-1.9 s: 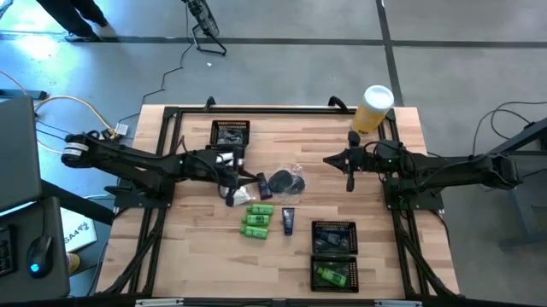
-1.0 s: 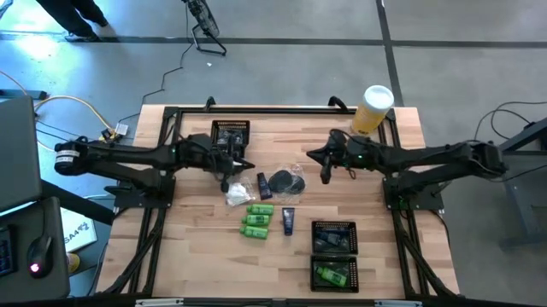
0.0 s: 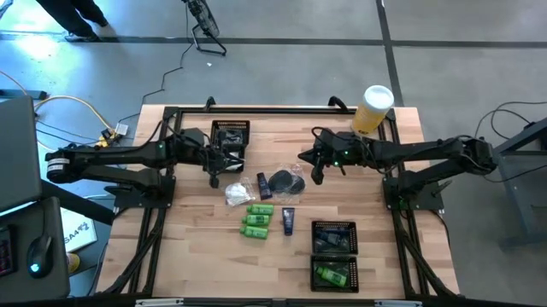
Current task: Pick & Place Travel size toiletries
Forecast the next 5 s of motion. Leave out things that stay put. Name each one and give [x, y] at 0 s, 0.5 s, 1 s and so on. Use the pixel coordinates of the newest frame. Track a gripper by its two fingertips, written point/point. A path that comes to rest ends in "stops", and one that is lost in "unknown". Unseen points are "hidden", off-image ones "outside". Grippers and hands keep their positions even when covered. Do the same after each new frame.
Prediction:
robot's left gripper: [244, 161]/[243, 162] [244, 163]/[244, 163] [249, 164]/[249, 164] [250, 163]/[250, 164] [250, 161]/[250, 161] [236, 161]/[236, 161] [226, 163]/[226, 163] [222, 162]/[222, 163] stops
robot's right gripper: [297, 156]/[297, 156] [297, 156]/[297, 156] [297, 155]/[297, 155] [296, 153]/[296, 153] [295, 149]/[295, 149] [294, 144]/[294, 144] [293, 148]/[293, 148] [293, 148]/[293, 148] [292, 147]/[292, 147] [285, 150]/[285, 150] [279, 157]/[279, 157]

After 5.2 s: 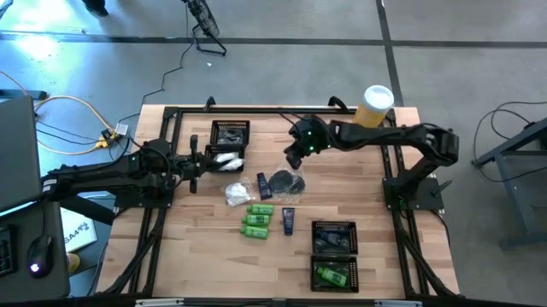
black round pad in clear wrapper: [280, 181] [280, 181] [280, 181] [280, 181] [280, 182] [277, 178] [274, 166] [268, 153] [260, 153] stops
robot's left gripper: [222, 165]/[222, 165] [222, 165]/[222, 165] [222, 165]/[221, 166] [221, 165]/[221, 166] [221, 166]/[221, 166] [221, 166]/[221, 166] [222, 166]/[221, 166] [221, 152]/[221, 160] [225, 145]/[228, 159] [226, 143]/[227, 155] [228, 142]/[229, 152]
robot's right gripper: [284, 151]/[284, 151] [284, 163]/[284, 163] [286, 165]/[286, 165] [284, 168]/[291, 162] [279, 175]/[284, 171] [280, 172]/[280, 172] [277, 153]/[277, 153] [273, 145]/[273, 145] [266, 145]/[266, 145] stops

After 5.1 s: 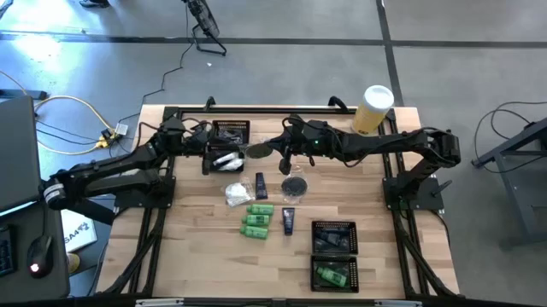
black round pad in clear wrapper: [259, 150] [259, 150] [258, 151] [258, 150] [258, 150] [258, 149] [259, 150] [257, 149] [247, 140] [237, 135] [231, 135]
robot's left gripper: [230, 142]/[231, 152] [242, 145]/[242, 155] [250, 146]/[250, 156] [255, 147]/[255, 157] [255, 149]/[255, 154] [255, 149]/[255, 151] [255, 152]/[255, 153] [255, 152]/[255, 153] [245, 138]/[245, 139] [230, 131]/[230, 133] [226, 132]/[226, 133]
robot's right gripper: [265, 143]/[265, 143] [264, 142]/[264, 142] [263, 143]/[263, 143] [262, 143]/[262, 143] [262, 143]/[262, 143] [262, 143]/[262, 143] [261, 148]/[263, 142] [279, 149]/[283, 135] [296, 156]/[299, 146] [296, 144]/[296, 143] [290, 140]/[290, 140]

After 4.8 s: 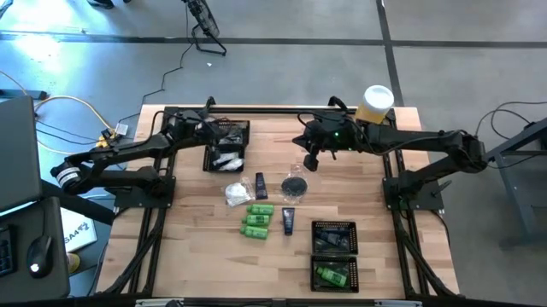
robot's left gripper: [227, 133]/[228, 134] [222, 133]/[222, 134] [224, 127]/[225, 134] [227, 116]/[229, 125] [237, 130]/[238, 135] [243, 145]/[243, 145] [248, 158]/[248, 158] [248, 158]/[248, 158] [248, 158]/[248, 158] [248, 164]/[248, 164] [248, 168]/[248, 168]
robot's right gripper: [292, 140]/[293, 140] [288, 141]/[288, 141] [287, 140]/[287, 140] [287, 140]/[287, 140] [287, 140]/[287, 140] [286, 143]/[286, 143] [286, 144]/[286, 144] [286, 144]/[286, 144] [286, 144]/[286, 144] [284, 151]/[284, 151] [284, 156]/[284, 156]

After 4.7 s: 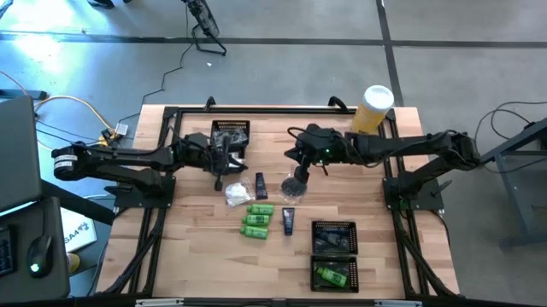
robot's right gripper: [284, 154]/[284, 154] [284, 154]/[284, 154] [280, 154]/[280, 154] [280, 156]/[280, 156] [280, 169]/[280, 169] [280, 186]/[280, 186] [274, 191]/[274, 191] [279, 199]/[279, 199] [281, 214]/[281, 214] [290, 224]/[290, 224] [288, 228]/[291, 227]

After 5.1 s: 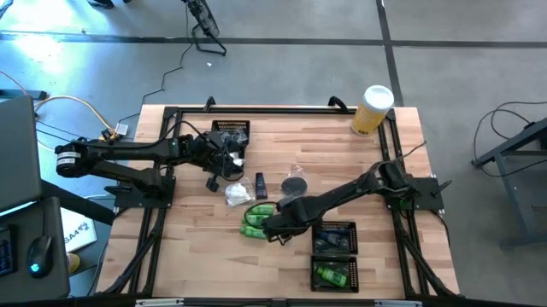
robot's right gripper: [286, 230]/[291, 229] [281, 228]/[293, 226] [282, 227]/[292, 225] [281, 233]/[291, 231] [280, 227]/[289, 226] [280, 226]/[287, 225] [281, 227]/[287, 225] [293, 225]/[300, 223] [315, 235]/[322, 231] [339, 247]/[346, 243] [341, 247]/[348, 243]

